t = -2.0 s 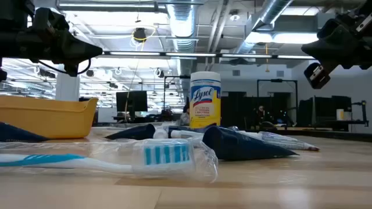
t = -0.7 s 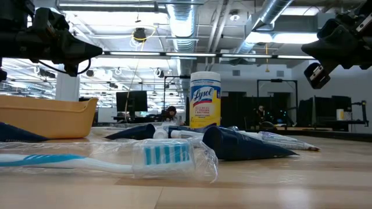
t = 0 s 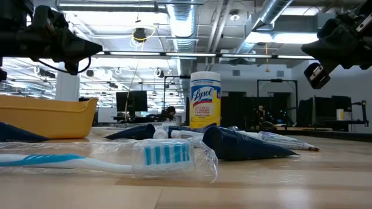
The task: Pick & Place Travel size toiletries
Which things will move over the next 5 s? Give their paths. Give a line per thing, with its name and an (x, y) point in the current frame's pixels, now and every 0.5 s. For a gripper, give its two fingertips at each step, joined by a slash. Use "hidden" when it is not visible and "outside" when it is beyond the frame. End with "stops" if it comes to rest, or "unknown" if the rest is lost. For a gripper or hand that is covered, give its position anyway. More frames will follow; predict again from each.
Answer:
wrapped dark blue toothbrush: (145, 126) (145, 126) (145, 126) (145, 126) (145, 126) (145, 126) (145, 126) (145, 126) (152, 115) (163, 96) (144, 65)
robot's left gripper: (103, 49)/(103, 49) (100, 26)/(100, 26) outside outside (183, 44)/(185, 31) (182, 89)/(185, 85) (171, 122)/(173, 122) (167, 127)/(168, 127) (169, 126)/(169, 126) (180, 94)/(180, 94) (152, 42)/(152, 42)

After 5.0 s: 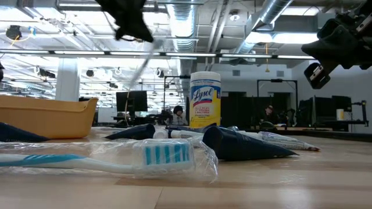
wrapped dark blue toothbrush: (144, 65) (70, 74) (96, 93) (90, 96) (85, 99) (80, 101) (78, 100) (70, 93) (41, 93) hidden hidden
robot's left gripper: (152, 42)/(152, 42) (92, 54)/(92, 53) (66, 72)/(66, 72) (86, 70)/(86, 69) (122, 80)/(127, 75) (112, 93)/(117, 89) (104, 100)/(105, 99) (101, 82)/(103, 80) (69, 90)/(71, 88) (65, 95)/(70, 91) (117, 65)/(122, 52)

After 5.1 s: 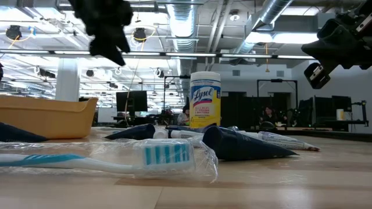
wrapped teal toothbrush: (118, 131) (118, 131) (118, 131) (121, 114) (126, 93) (130, 71) (82, 56) (40, 71) hidden hidden hidden
robot's left gripper: (126, 67)/(131, 55) (132, 112)/(135, 109) (130, 131)/(128, 133) (130, 135)/(129, 136) (146, 127)/(146, 127) (155, 72)/(155, 72) (98, 53)/(98, 52) (60, 71)/(60, 71) (47, 86)/(47, 86) (54, 86)/(56, 86) (112, 67)/(122, 57)

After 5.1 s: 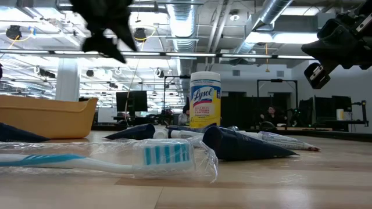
wrapped red toothbrush: (166, 128) (166, 128) (166, 128) (166, 128) (166, 128) (169, 114) (146, 79) (75, 54) (39, 78) hidden hidden
robot's left gripper: (129, 64)/(139, 53) (164, 100)/(174, 94) (175, 111)/(185, 110) (178, 126)/(188, 126) (177, 136)/(182, 137) (183, 129)/(184, 128) (162, 75)/(162, 74) (93, 61)/(94, 60) (53, 93)/(54, 92) (49, 100)/(51, 98) (65, 83)/(64, 67)

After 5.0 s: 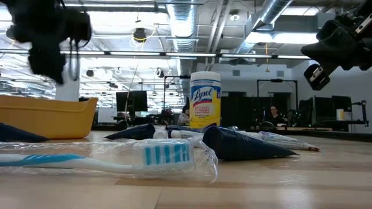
wrapped teal toothbrush: (87, 161) (87, 161) (87, 161) (87, 161) (83, 159) (82, 156) (78, 111) (70, 36) (29, 78) hidden hidden
robot's left gripper: (65, 83)/(64, 67) (97, 38)/(89, 10) (134, 14)/outside (121, 127)/(107, 110) (89, 139)/(57, 126) (74, 191)/(56, 199) (124, 108)/(123, 107) (84, 45)/(84, 44) (40, 83)/(41, 83) (33, 99)/(34, 100) (34, 98)/(40, 101)

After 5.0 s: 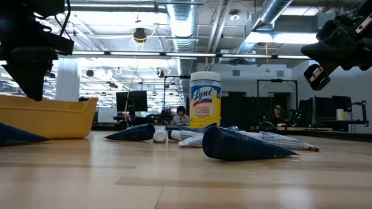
dark navy tube: (133, 133) (133, 133) (133, 133) (133, 133) (133, 133) (133, 133) (134, 103) (135, 66) hidden hidden hidden
robot's left gripper: (34, 98)/(40, 101) (82, 46)/(82, 43) (134, 15)/(134, 15) (148, 83)/(145, 78) (145, 123)/(136, 121) (146, 141)/(137, 141) (149, 138)/(146, 138) (159, 74)/(157, 69) outside outside outside

